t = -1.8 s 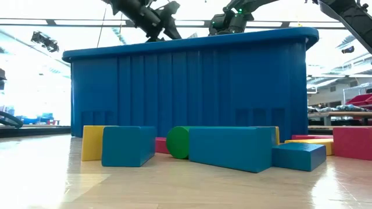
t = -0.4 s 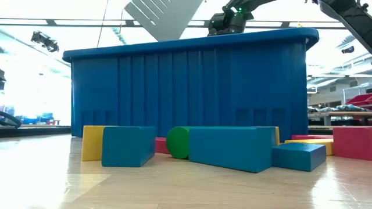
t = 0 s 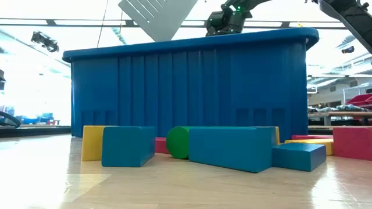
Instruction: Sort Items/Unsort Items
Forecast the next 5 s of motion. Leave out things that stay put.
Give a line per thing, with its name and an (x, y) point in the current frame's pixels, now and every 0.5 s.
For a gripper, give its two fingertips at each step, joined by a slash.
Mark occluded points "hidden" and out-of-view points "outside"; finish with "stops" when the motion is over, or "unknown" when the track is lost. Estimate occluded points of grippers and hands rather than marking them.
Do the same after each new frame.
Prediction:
gray slotted divider: (163, 3) (162, 2) (160, 1) (109, 1) (66, 2) (80, 18) (135, 52) (142, 77) (146, 91) (144, 102) (138, 125)
teal rectangular block: (128, 146) (128, 146) (128, 146) (128, 146) (128, 146) (128, 146) (128, 146) (128, 146) (128, 146) (128, 146) (100, 153)
long teal block: (231, 149) (231, 149) (231, 149) (231, 149) (231, 149) (231, 149) (231, 149) (231, 149) (231, 149) (230, 149) (245, 161)
green cylinder block: (186, 142) (186, 142) (186, 142) (186, 142) (186, 142) (186, 142) (186, 142) (186, 142) (186, 142) (184, 143) (178, 149)
yellow block: (99, 143) (99, 143) (99, 143) (99, 143) (99, 143) (99, 143) (99, 143) (99, 143) (99, 143) (99, 143) (77, 146)
flat red block: (164, 146) (164, 146) (164, 146) (164, 146) (164, 146) (164, 146) (164, 146) (164, 146) (164, 146) (162, 146) (150, 150)
robot's left gripper: outside outside outside outside outside outside (118, 36)/(118, 36) (120, 48)/(119, 48) (119, 52)/(111, 47) (134, 17)/(130, 12) (153, 7)/(153, 4)
robot's right gripper: (219, 72)/(220, 73) (221, 82)/(221, 82) stops

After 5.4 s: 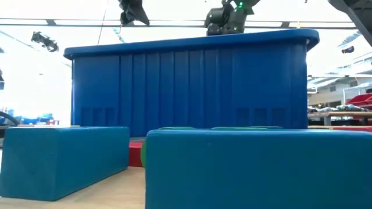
blue plastic bin: (191, 87) (194, 88) (198, 88) stops
gray slotted divider: hidden hidden (196, 77) (196, 78) hidden hidden (199, 72) (203, 64) (201, 62) (199, 62) (197, 64)
robot's left gripper: (149, 25)/(149, 25) (141, 33)/(141, 33) (138, 35)/(139, 35) (138, 35)/(138, 35) (137, 36)/(137, 36) (135, 37)/(135, 37) (136, 36)/(136, 36) (140, 26)/(140, 26) (140, 14)/(140, 13) (136, 15)/(137, 12) (135, 22)/(136, 20)
robot's right gripper: (221, 71)/(221, 71) (224, 52)/(224, 52) (228, 47)/(228, 47) (228, 49)/(228, 49) (224, 71)/(224, 71) (225, 66)/(225, 66) (231, 39)/(231, 39) (236, 35)/(236, 35) stops

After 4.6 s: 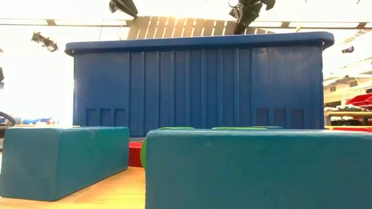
blue plastic bin: (199, 88) (199, 88) (199, 88) (199, 88) (199, 88) (199, 88) (203, 87) (206, 86) (209, 86) (212, 85) (216, 84)
gray slotted divider: (198, 63) (196, 64) (181, 51) (184, 51) (184, 51) (185, 52) (194, 56) (203, 54) (206, 50) stops
teal rectangular block: (63, 161) (63, 161) (63, 161) (63, 161) (63, 161) (63, 161) (57, 162) (51, 164) (42, 167) (30, 170) (17, 174)
long teal block: (267, 177) (267, 177) (267, 177) (267, 177) (267, 177) (267, 177) (267, 178) (266, 180) (248, 182) (219, 185) (189, 189)
green cylinder block: (174, 156) (174, 156) (174, 156) (174, 156) (174, 156) (174, 156) (172, 159) (171, 161) (165, 166) (155, 174) (145, 183)
robot's left gripper: (136, 18)/(138, 15) (135, 22)/(135, 20) outside (139, 3)/(139, 0) outside (146, 7)/outside (145, 16)/(145, 16) (146, 13)/(146, 13) (146, 15)/(146, 15) (148, 11)/(148, 10) (144, 14)/(144, 13)
robot's right gripper: (236, 36)/(236, 36) (236, 36)/(236, 36) (239, 37)/(239, 37) (239, 37)/(239, 37) (239, 38)/(239, 38) (239, 38)/(239, 38) (240, 35)/(240, 35) (237, 18)/(237, 18) (238, 17)/(238, 17) (240, 11)/(240, 11) (238, 12)/(238, 12)

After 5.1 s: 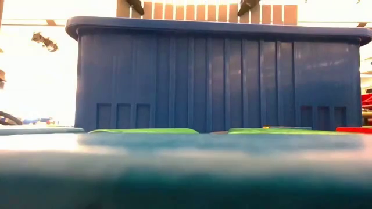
robot's left gripper: (144, 14)/(144, 14) (143, 14)/(143, 14) (145, 13)/(146, 13) (145, 13)/(145, 12) (143, 13)/(143, 13) (141, 13)/(141, 13) (139, 15)/(139, 14) (141, 15)/(141, 15) (141, 16)/(141, 16) (142, 24)/(142, 24) (137, 20)/(137, 20)

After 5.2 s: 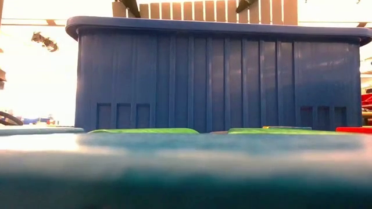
robot's right gripper: (238, 13)/(238, 13) (239, 13)/(239, 13) (239, 13)/(239, 13) (239, 13)/(239, 13) (238, 13)/(238, 13) (238, 13)/(238, 13) (238, 19)/(238, 19) (237, 21)/(237, 21) (238, 18)/(238, 18) stops

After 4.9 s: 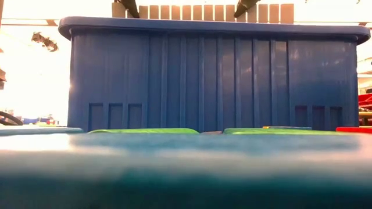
teal rectangular block: (17, 174) (17, 174) (17, 174) (17, 174) (17, 174) (17, 174) (15, 175) (15, 175) (13, 175) (9, 176) (6, 177)
robot's left gripper: (137, 20)/(137, 20) (137, 20)/(137, 20) (137, 20)/(137, 20) (137, 20)/(137, 20) (137, 20)/(137, 20) (137, 20)/(137, 20) (137, 21)/(137, 21) (136, 24)/(136, 24) (137, 26)/(137, 26) (134, 48)/(134, 48) (132, 64)/(132, 64)
robot's right gripper: (236, 17)/(236, 17) (234, 17)/(234, 17) (235, 16)/(235, 16) (235, 16)/(235, 16) (235, 16)/(235, 16) (236, 18)/(236, 18) (236, 23)/(236, 23) (236, 24)/(236, 24) (237, 31)/(237, 31) (235, 38)/(235, 38) (233, 58)/(233, 58)

